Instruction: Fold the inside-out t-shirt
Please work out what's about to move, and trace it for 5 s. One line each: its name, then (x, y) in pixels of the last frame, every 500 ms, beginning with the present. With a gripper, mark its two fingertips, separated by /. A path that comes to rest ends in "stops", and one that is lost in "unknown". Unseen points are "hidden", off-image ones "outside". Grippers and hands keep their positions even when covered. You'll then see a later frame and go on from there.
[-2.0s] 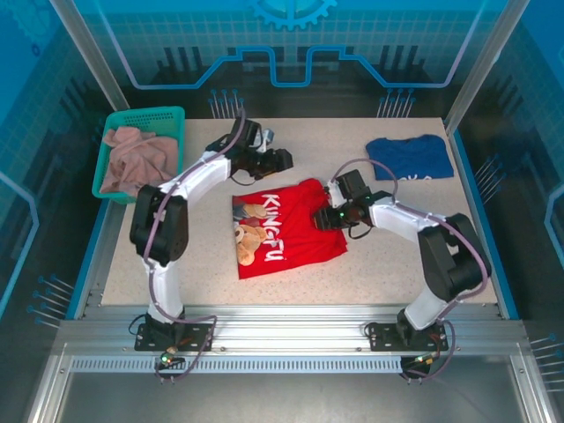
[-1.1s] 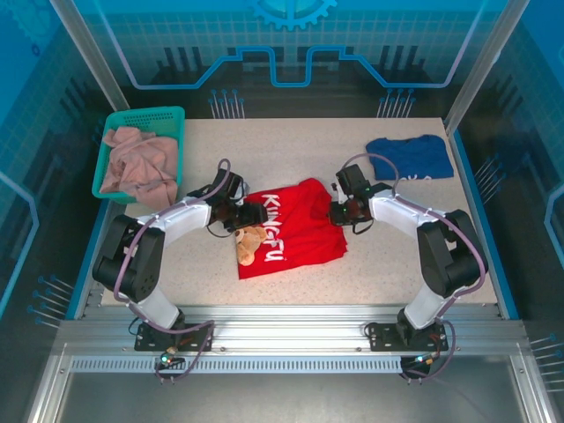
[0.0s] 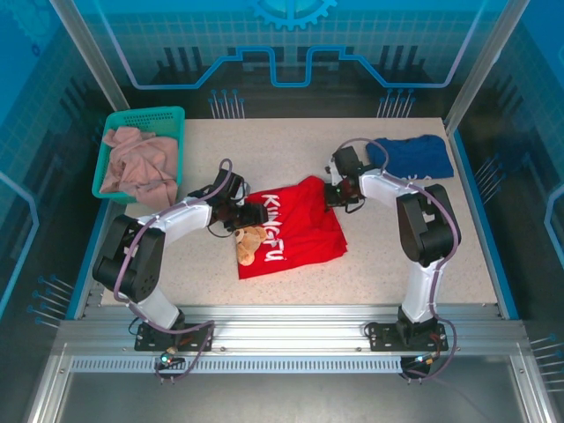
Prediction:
robot's left gripper: (246, 224)/(264, 220) (243, 225)/(262, 221) (275, 197)/(291, 195) (275, 190)/(290, 186) (247, 211)/(265, 208) (265, 194)/(281, 190) (254, 203)/(270, 198) (234, 190)/(254, 183) (238, 193)/(256, 185) (249, 193)/(257, 189) (257, 190)/(257, 190)
robot's right gripper: (328, 202)/(329, 202) (335, 201)/(343, 200) (324, 230)/(333, 230) (331, 229)/(336, 230) (328, 182)/(337, 182) (311, 210)/(319, 210) (314, 202)/(321, 203) (317, 185)/(333, 185) (313, 186)/(330, 186) (309, 188)/(318, 188) (308, 186)/(309, 186)

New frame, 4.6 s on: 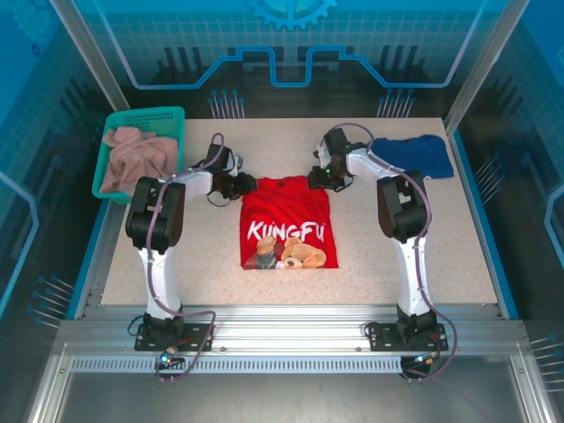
red t-shirt: (287, 223) (288, 220) (280, 140) (283, 166) (285, 192) (287, 213) (287, 213) (287, 213) (275, 212) (284, 207) (337, 165)
robot's left gripper: (250, 193)/(256, 190) (256, 187)/(257, 187) (251, 112)/(251, 111) (251, 189)/(251, 189) (254, 209)/(255, 208) (251, 202)/(258, 199) (233, 198)/(253, 191) (226, 206)/(247, 197) (224, 209)/(246, 201) (222, 211)/(243, 203) (220, 207)/(241, 199)
robot's right gripper: (310, 188)/(318, 188) (309, 183)/(309, 183) (311, 113)/(312, 113) (318, 189)/(319, 189) (321, 207)/(321, 207) (318, 206)/(324, 206) (322, 209)/(338, 211) (317, 216)/(330, 219) (306, 214)/(312, 215) (316, 203)/(316, 203) (361, 146)/(362, 146)

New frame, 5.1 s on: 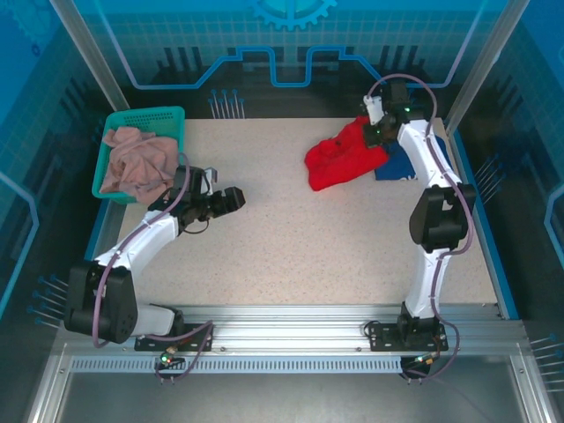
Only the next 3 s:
red t-shirt: (347, 157) (385, 151) (403, 151) (412, 159) stops
robot's left gripper: (220, 208)/(241, 200) (222, 211)/(243, 203) (232, 211)/(254, 204) (237, 212)/(259, 206) (219, 201)/(246, 195) (179, 211)/(209, 209) (178, 199)/(208, 197)
robot's right gripper: (369, 139)/(369, 139) (403, 130)/(404, 130) (431, 130)/(432, 130) (438, 149)/(454, 145) (379, 156)/(410, 150) (361, 213)/(390, 206) (366, 200)/(396, 196)

